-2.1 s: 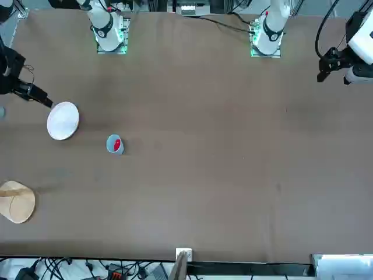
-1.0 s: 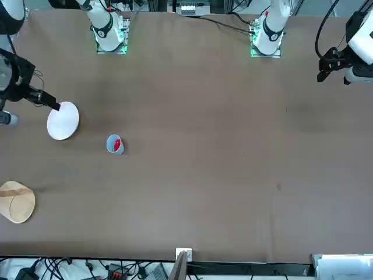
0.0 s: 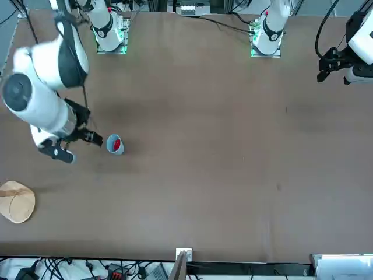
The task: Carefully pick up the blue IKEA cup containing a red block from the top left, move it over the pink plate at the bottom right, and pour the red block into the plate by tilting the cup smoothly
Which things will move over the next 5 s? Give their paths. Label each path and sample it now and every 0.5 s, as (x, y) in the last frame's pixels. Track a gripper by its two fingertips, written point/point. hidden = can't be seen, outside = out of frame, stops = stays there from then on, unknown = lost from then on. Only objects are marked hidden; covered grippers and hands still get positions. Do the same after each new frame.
left gripper: (102, 142)/(91, 142) (112, 148)/(100, 146) (121, 145)/(107, 144) (124, 145)/(110, 145) (126, 145)/(111, 146) (127, 146)/(112, 146) (129, 146)/(113, 146) (129, 147)/(114, 147) (127, 147)/(115, 147) (125, 148)/(116, 147) (123, 148)/(116, 147)

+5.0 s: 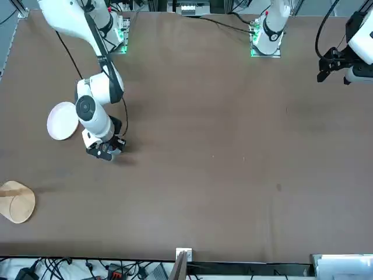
blue cup: (115, 146) (114, 146) (112, 143) (102, 134) (85, 125) (65, 118) (60, 114) (63, 111) (64, 109) stops
red block: (115, 146) (114, 146) (112, 144) hidden hidden (65, 120) hidden hidden hidden hidden hidden
left gripper: (123, 148)/(116, 147) (122, 148)/(115, 147) (121, 145)/(114, 144) (111, 135)/(104, 135) (94, 125)/(88, 125) (76, 118)/(70, 118) (68, 115)/(64, 115) (68, 113)/(64, 113) (67, 110)/(63, 111) (64, 107)/(62, 108) (63, 104)/(62, 107)

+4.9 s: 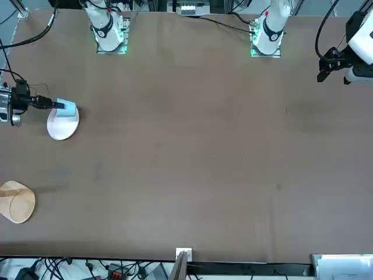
blue cup: (66, 108) (65, 104) (64, 103) (62, 102) (62, 101) (63, 99) (62, 95) (60, 97) (61, 113) (63, 121) (63, 128)
red block: hidden hidden hidden hidden hidden hidden (61, 110) (61, 125) (61, 125) hidden hidden
left gripper: (64, 106)/(62, 108) (61, 100)/(61, 104) (59, 97)/(59, 102) (57, 95)/(58, 101) (56, 95)/(57, 100) (56, 92)/(58, 98) (55, 89)/(57, 95) (53, 91)/(55, 97) (56, 106)/(56, 111) (60, 116)/(59, 120) (65, 125)/(62, 127)

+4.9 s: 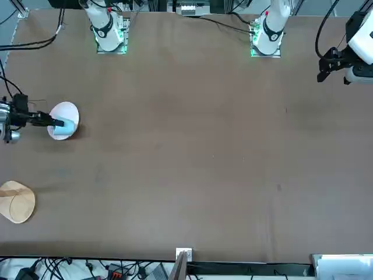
blue cup: (64, 127) (62, 129) (70, 132) (86, 131) (99, 134) (112, 143) (116, 146) stops
left gripper: (64, 124)/(62, 126) (67, 127)/(63, 128) (76, 132)/(71, 132) (93, 135)/(87, 134) (106, 141)/(100, 139) (119, 153)/(112, 150) (124, 159)/(117, 154) (124, 160)/(116, 155) (122, 163)/(112, 157) (119, 169)/(108, 163) (106, 171)/(96, 164)

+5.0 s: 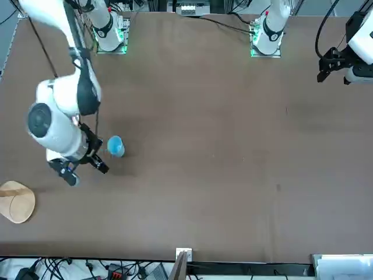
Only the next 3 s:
left gripper: (106, 171)/(96, 164) (69, 152)/(61, 149) (56, 125)/(51, 124) (56, 110)/(51, 110) (54, 97)/(50, 99) (52, 92)/(48, 94) (51, 93)/(48, 95)

